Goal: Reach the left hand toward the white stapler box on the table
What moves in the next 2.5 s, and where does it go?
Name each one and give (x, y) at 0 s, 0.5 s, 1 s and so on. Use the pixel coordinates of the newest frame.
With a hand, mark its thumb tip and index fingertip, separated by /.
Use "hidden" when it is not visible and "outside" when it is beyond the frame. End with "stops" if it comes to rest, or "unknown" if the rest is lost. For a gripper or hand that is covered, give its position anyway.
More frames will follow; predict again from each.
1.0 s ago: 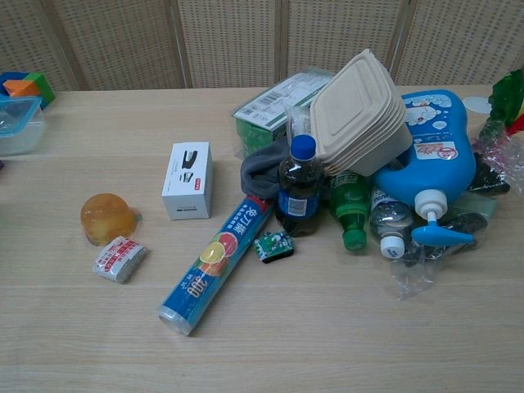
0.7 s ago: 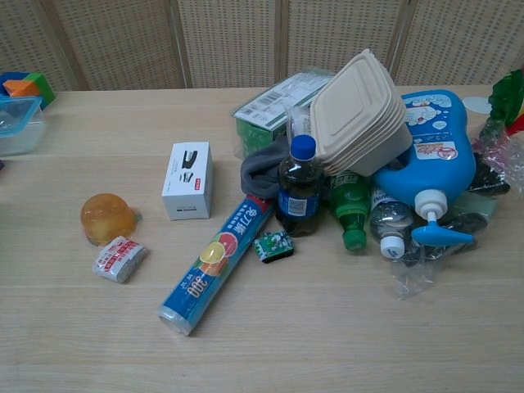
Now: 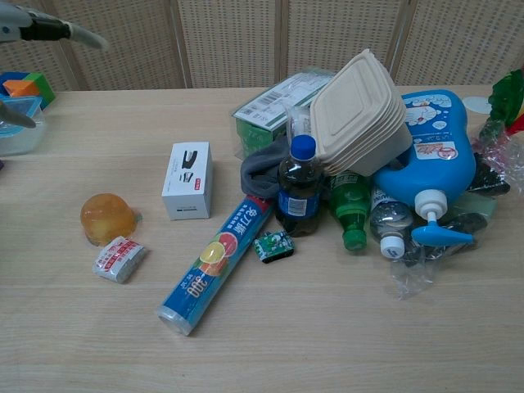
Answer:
white stapler box: (187, 180) (187, 180) (187, 180) (187, 180) (196, 182) (186, 170)
five-fingered robot hand: (34, 125)/(107, 46) (102, 161)/(182, 106) (141, 178)/(218, 134) (166, 192)/(238, 153) (178, 198)/(225, 170) (171, 188)/(206, 165)

